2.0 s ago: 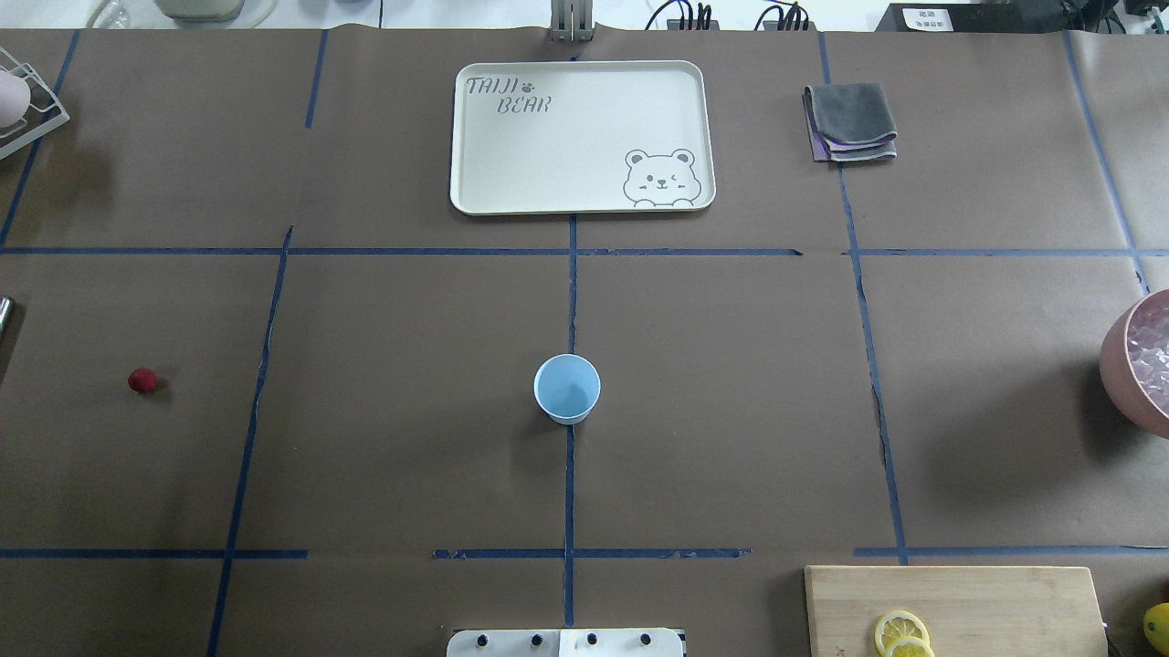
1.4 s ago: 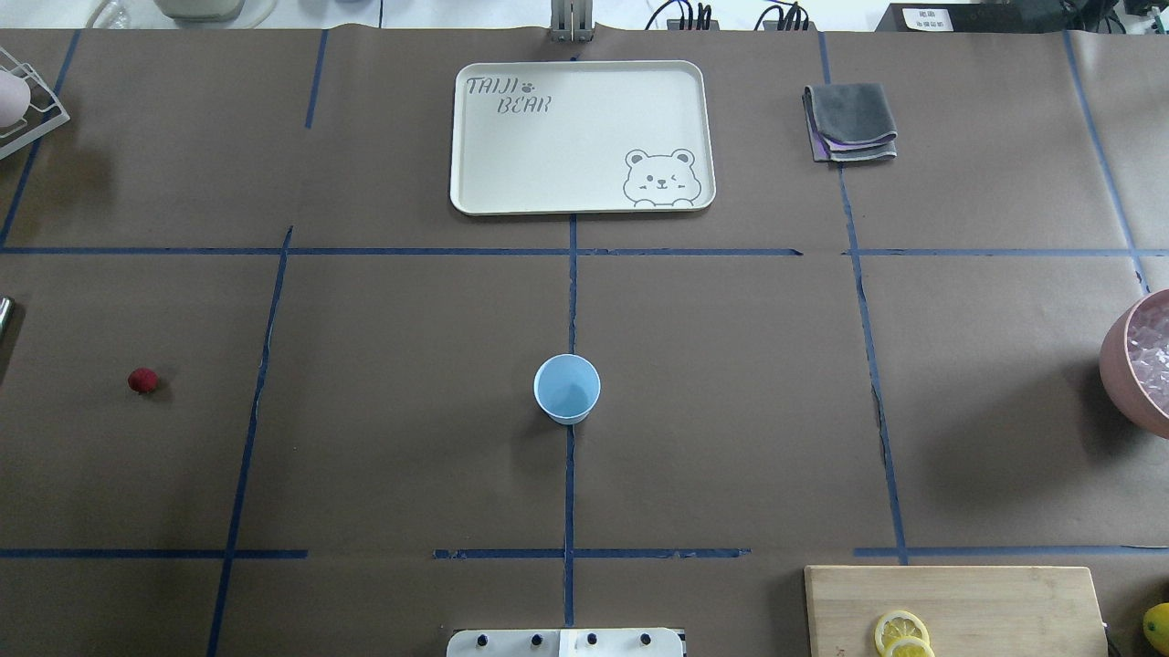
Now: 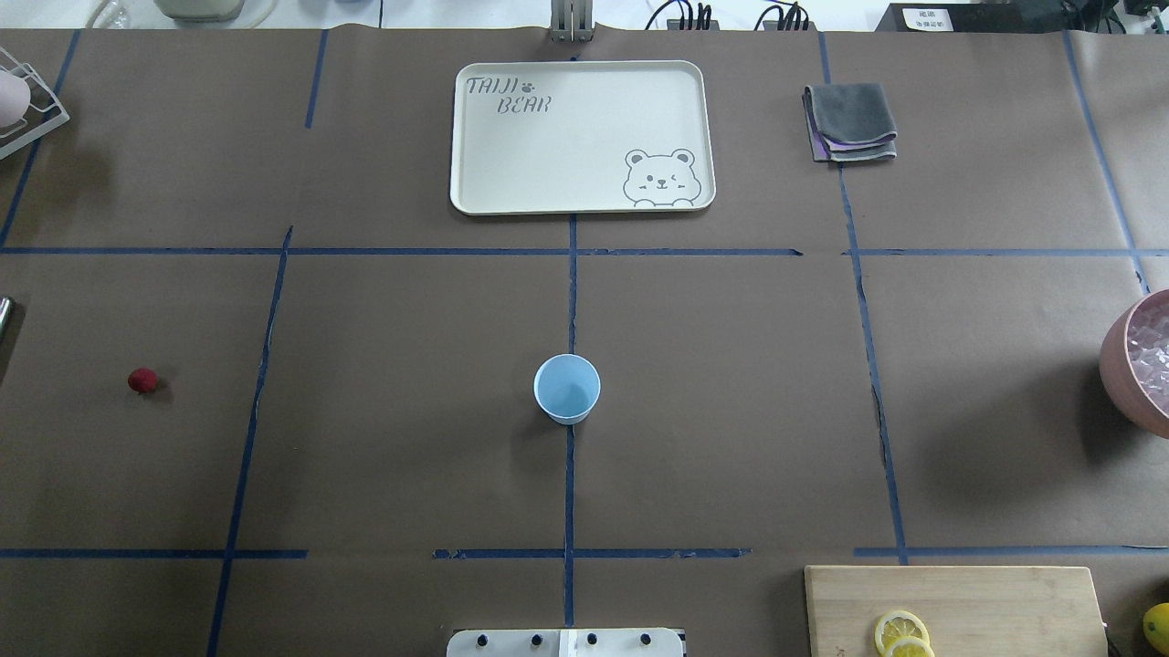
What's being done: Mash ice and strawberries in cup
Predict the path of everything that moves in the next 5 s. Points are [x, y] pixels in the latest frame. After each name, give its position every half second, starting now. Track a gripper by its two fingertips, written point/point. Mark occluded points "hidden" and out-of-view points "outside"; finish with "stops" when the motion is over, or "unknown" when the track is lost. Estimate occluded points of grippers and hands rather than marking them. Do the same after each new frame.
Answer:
clear ice cube: [1160, 354] [1160, 354] [1160, 354] [1160, 354] [1160, 354] [1160, 354] [1160, 354] [1158, 356] [1146, 349] [1064, 324] [942, 329]
robot's right gripper: outside outside outside [1167, 373]/outside [1158, 368]/outside [1155, 365]/outside [1156, 368]/outside [1158, 369]/outside [1149, 353]/outside [1085, 316]/[1106, 325] [891, 300]/[910, 312]

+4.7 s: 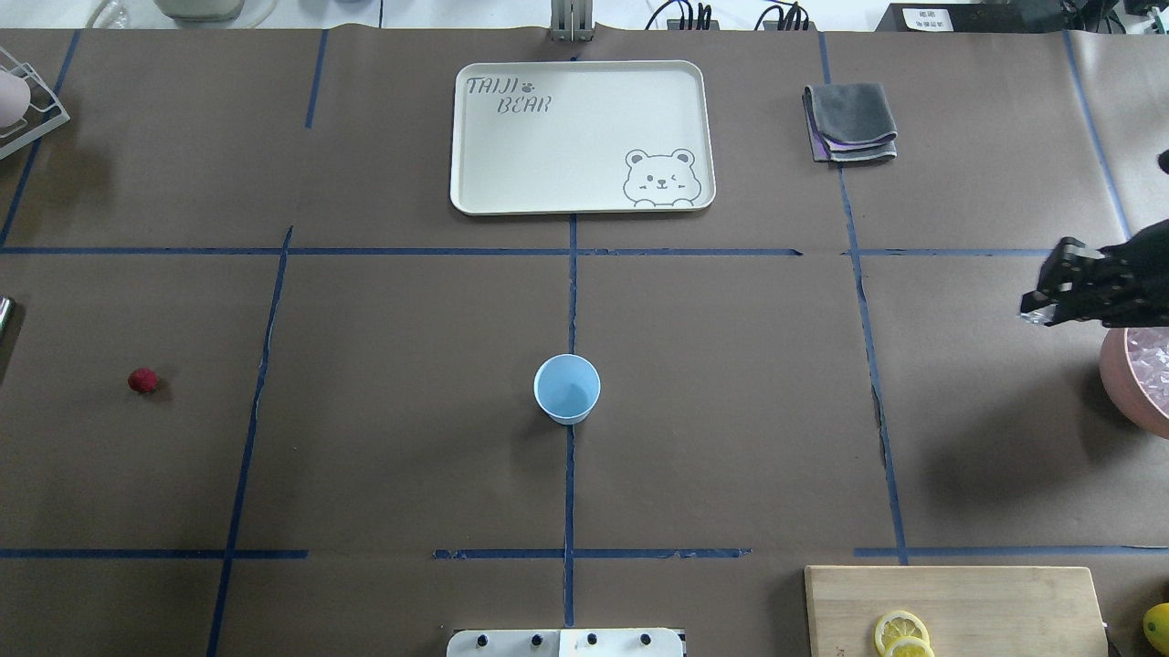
clear ice cube: [1036, 316] [891, 336] [746, 357] [602, 377] [578, 388] [571, 398] stops
robot's right gripper: [1025, 306]/[1044, 316] [808, 313]/[827, 325] [633, 348]/[652, 361] [571, 376]/[589, 389] [562, 375]/[584, 391] [571, 350]/[615, 383] [738, 325]/[794, 354] [948, 320]/[1023, 336] [1127, 338]/outside outside outside

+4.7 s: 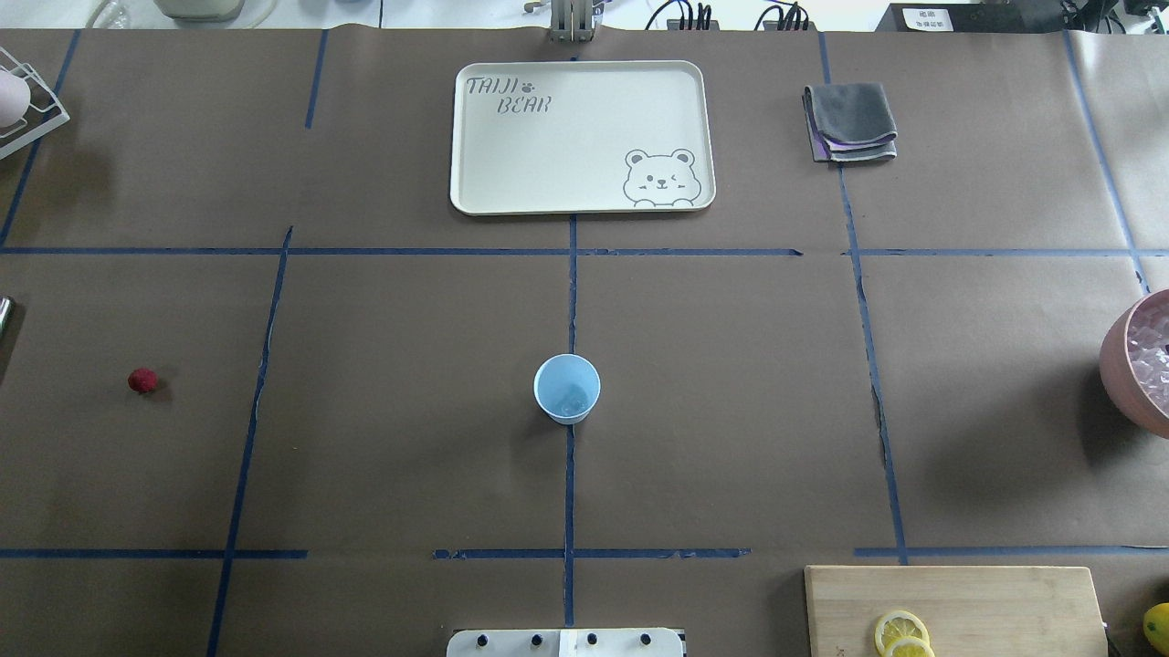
clear ice cube: [1164, 361] [1164, 361] [1164, 361] [1164, 361] [1164, 361] [1164, 361] [1164, 361] [1167, 355] [1106, 322] [1018, 300] [849, 330]
robot's right gripper: outside outside [1164, 343]/outside [1163, 344]/outside [1163, 347]/outside [1163, 348]/outside [1162, 349]/outside outside [1151, 316]/outside [1010, 289]/[1028, 292] [792, 309]/[810, 315]

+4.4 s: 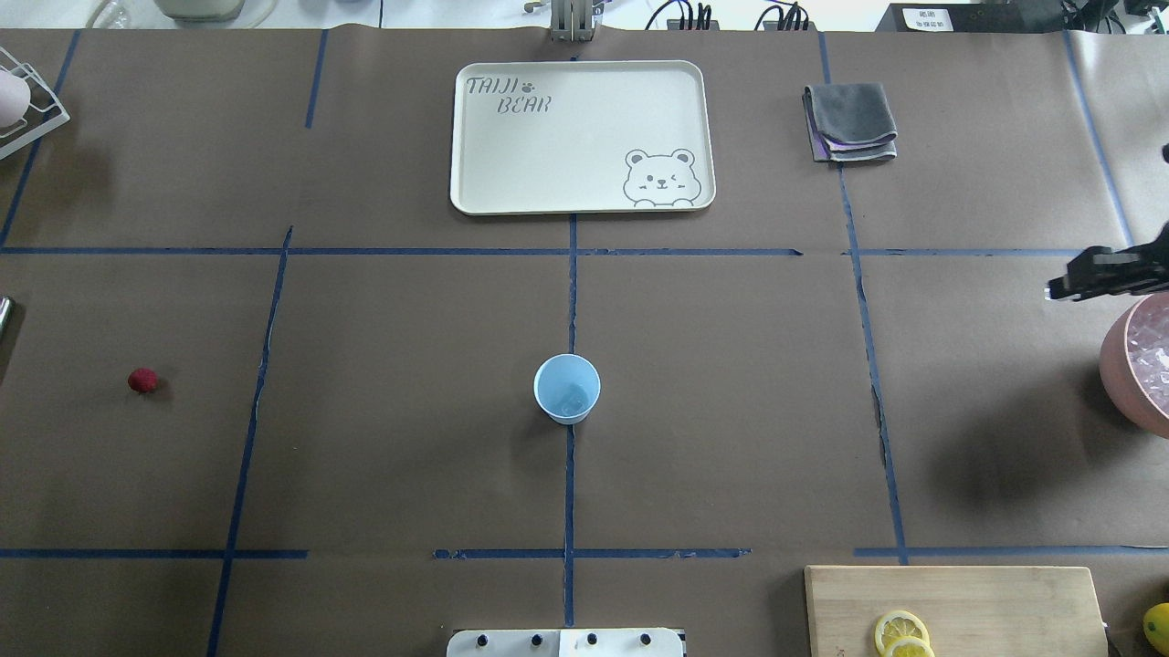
clear ice cube: [1054, 294] [885, 323] [716, 353] [575, 379] [569, 385] stops
robot's right gripper: [1053, 291]/[1070, 293] [839, 297]/[856, 303] [648, 353]/[666, 360] [573, 376]/[591, 384] [558, 373]/[587, 385] [564, 351]/[632, 380] [765, 294]/[831, 326] [1041, 296]/[1111, 313] outside outside outside

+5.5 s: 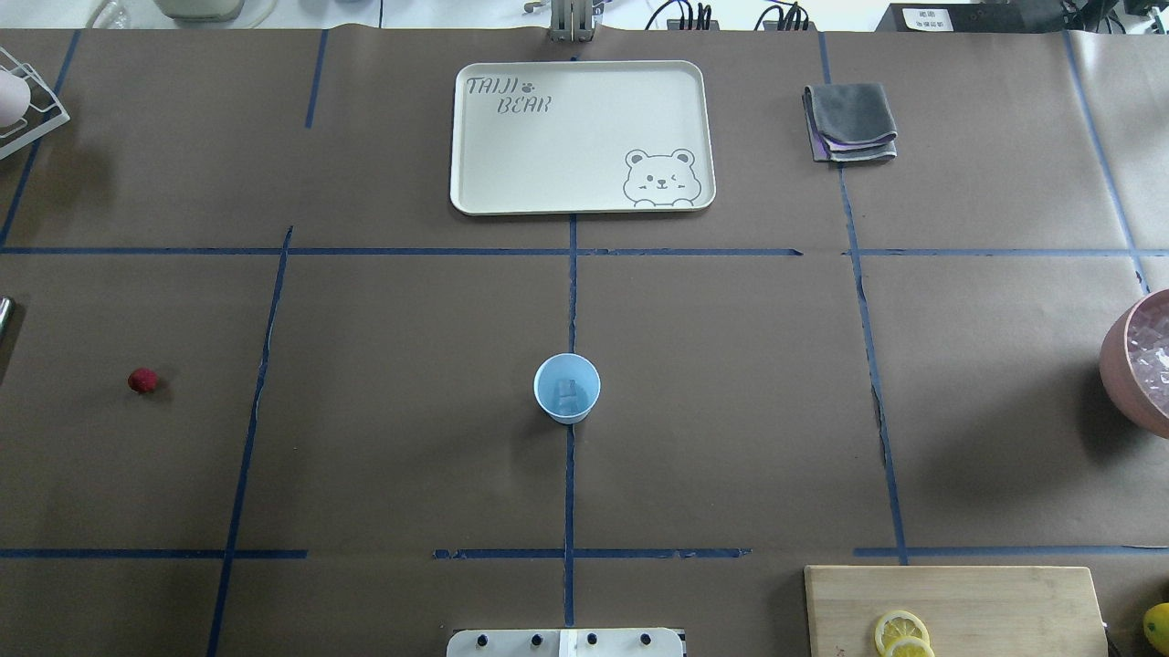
clear ice cube: hidden hidden hidden hidden hidden [1162, 318] [911, 284] [650, 328] [583, 362] [572, 378] [567, 381]
robot's right gripper: outside outside outside outside outside [1125, 285]/[1145, 289] [890, 260]/[909, 269] [632, 323]/[651, 334] [565, 351]/[584, 362] [566, 371]/[590, 383] [568, 333]/[633, 369]

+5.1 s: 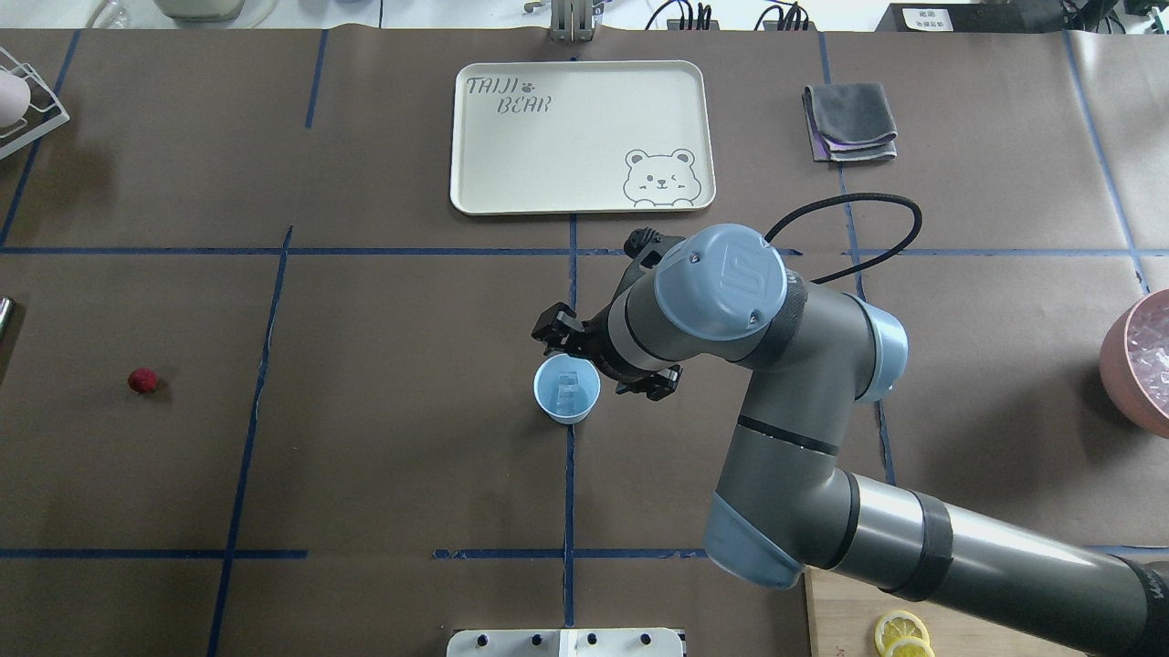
red strawberry: [143, 380] [143, 380] [143, 380] [143, 380] [143, 380] [143, 380] [143, 380] [146, 378] [220, 345] [366, 346] [513, 380]
robot's left gripper: outside outside [48, 365]/[118, 366] [98, 384]/[168, 386] [107, 381]/[175, 384] [112, 381]/[175, 383] [118, 380]/[173, 382] [134, 378]/[166, 380] [202, 343]/[224, 344] [402, 352]/[423, 347] [516, 383]/[539, 377]
robot's right gripper: [589, 319]/[655, 356] [759, 279]/[828, 309] [836, 269]/[908, 290] [841, 268]/[912, 288] [841, 268]/[912, 289] [841, 268]/[912, 288] [840, 268]/[912, 288] [840, 267]/[911, 287] [840, 266]/[911, 286] [849, 257]/[921, 279] [873, 241]/[945, 264]

